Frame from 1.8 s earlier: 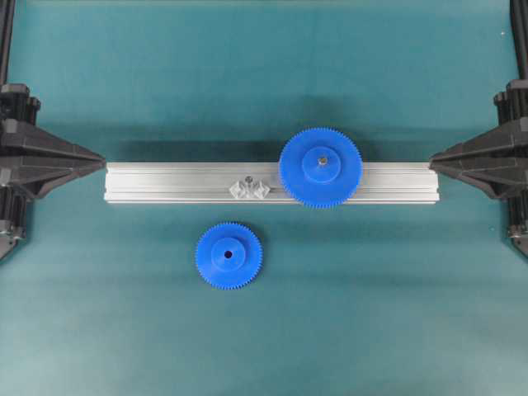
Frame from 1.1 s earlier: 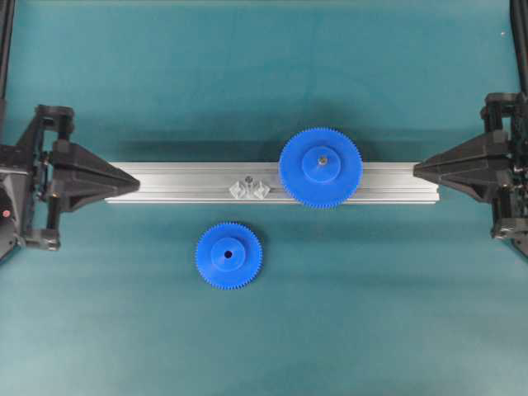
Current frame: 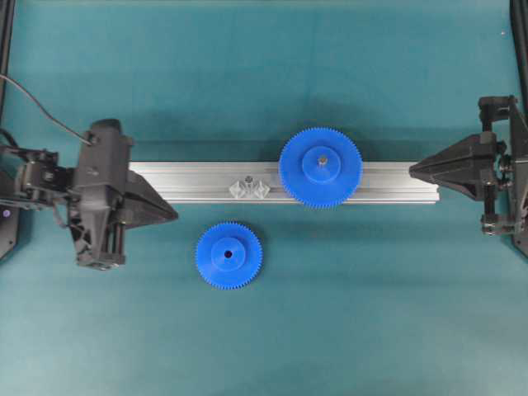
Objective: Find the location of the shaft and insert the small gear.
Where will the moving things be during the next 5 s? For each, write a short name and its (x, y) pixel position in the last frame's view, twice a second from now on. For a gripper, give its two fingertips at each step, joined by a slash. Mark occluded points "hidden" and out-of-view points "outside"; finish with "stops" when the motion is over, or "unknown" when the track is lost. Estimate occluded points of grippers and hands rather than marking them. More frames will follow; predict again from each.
left gripper: (178, 214)/(178, 219) (203, 224)/(202, 229) (221, 233)/(219, 242) (227, 230)/(223, 257) (230, 229)/(226, 268) (231, 229)/(227, 271) (231, 232)/(227, 272) (230, 234)/(227, 273) (230, 237)/(227, 273) stops

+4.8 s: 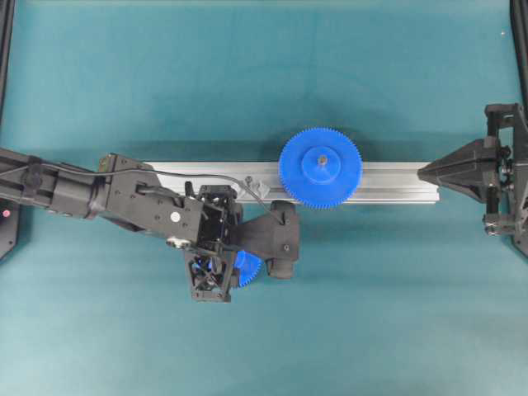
small blue gear: (229, 256) (230, 255) (233, 254) (245, 250) (255, 225) (258, 197) (257, 187) (261, 186) (257, 188) (252, 190) (252, 185)
left gripper: (230, 240)/(227, 271) (232, 241)/(228, 270) (235, 240)/(232, 268) (247, 235)/(243, 265) (256, 210)/(252, 240) (260, 182)/(257, 212) (259, 172)/(256, 201) (262, 172)/(259, 201) (259, 174)/(256, 203) (254, 176)/(251, 205) (253, 170)/(251, 200)
right gripper: (417, 171)/(417, 177) (420, 170)/(420, 176) (422, 170)/(422, 176) (426, 170)/(426, 176) stops

